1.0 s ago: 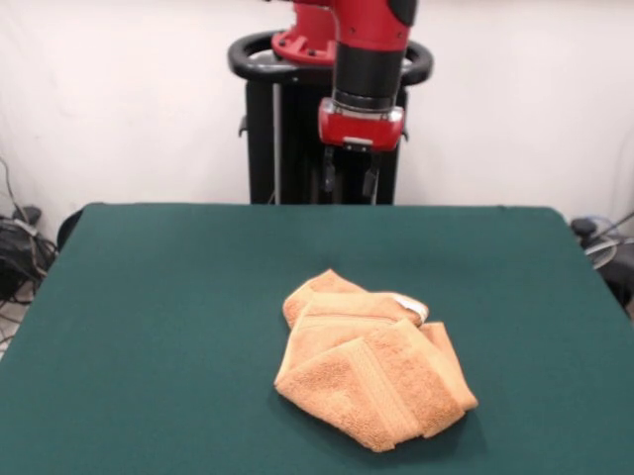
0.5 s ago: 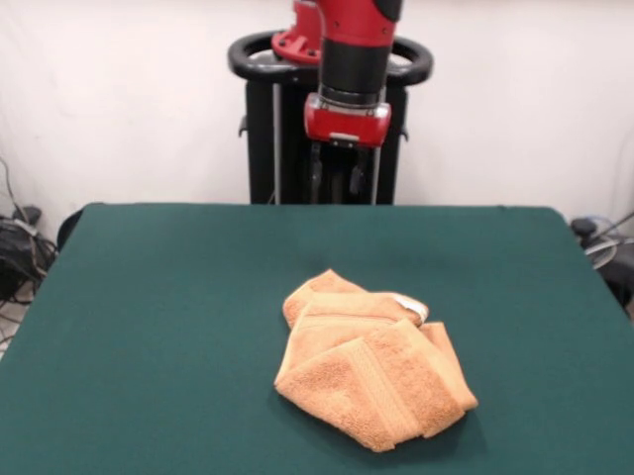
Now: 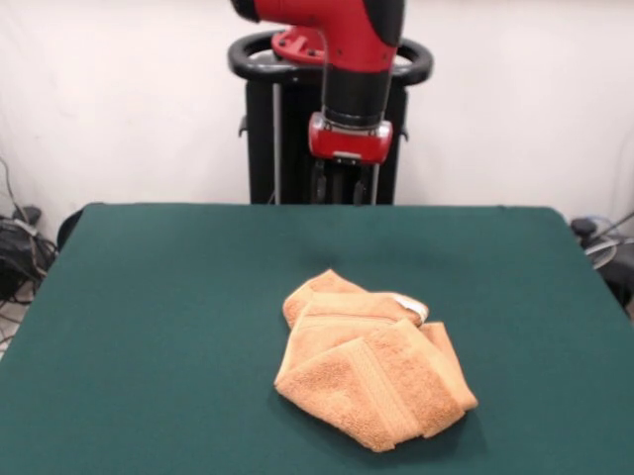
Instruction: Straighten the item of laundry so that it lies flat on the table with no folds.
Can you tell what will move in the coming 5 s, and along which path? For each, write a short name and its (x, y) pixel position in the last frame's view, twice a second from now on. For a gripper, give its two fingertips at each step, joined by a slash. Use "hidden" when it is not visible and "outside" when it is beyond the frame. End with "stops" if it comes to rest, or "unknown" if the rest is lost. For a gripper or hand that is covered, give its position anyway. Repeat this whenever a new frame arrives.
gripper: (357, 201)/(329, 198) (353, 221)/(325, 218) (343, 235)/(315, 232) (342, 242)/(315, 239) (344, 246)/(317, 243) (342, 260)/(314, 257) (342, 271)/(314, 269) (344, 282)/(316, 280) (344, 283)/(316, 280) (340, 283)/(338, 283) (338, 283)/(338, 283)

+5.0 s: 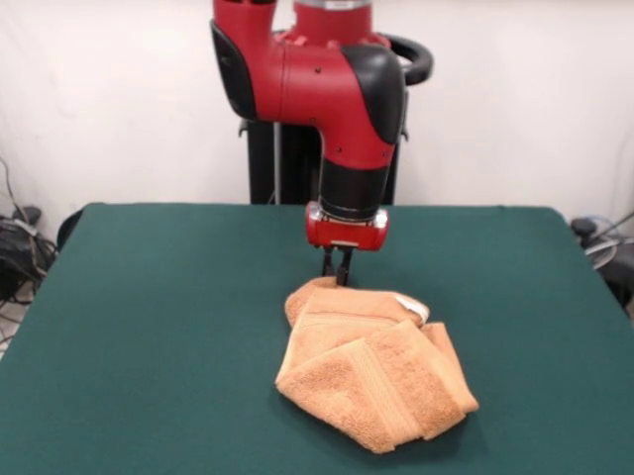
orange towel: (369, 363) (371, 360) (372, 355) (385, 350) (408, 327) (441, 286) (468, 260) (476, 232) (489, 220) (503, 217) (531, 209)
gripper: (338, 283)/(338, 283) (336, 274)/(336, 274) (335, 239)/(335, 239) (375, 220)/(375, 220) (443, 197)/(443, 197) (487, 157)/(487, 157) (506, 95)/(506, 95) (518, 64)/(518, 64) (553, 62)/(553, 62) (581, 75)/(581, 75) (613, 68)/(613, 68)

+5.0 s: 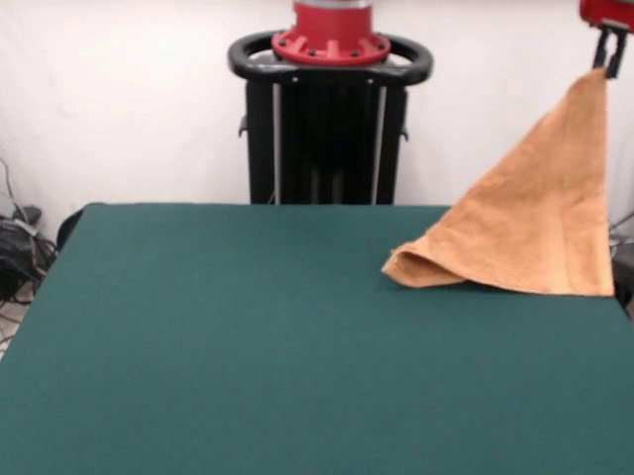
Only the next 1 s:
orange towel: (531, 209) (557, 200) (590, 188)
gripper: (613, 68)/(613, 68) outside outside

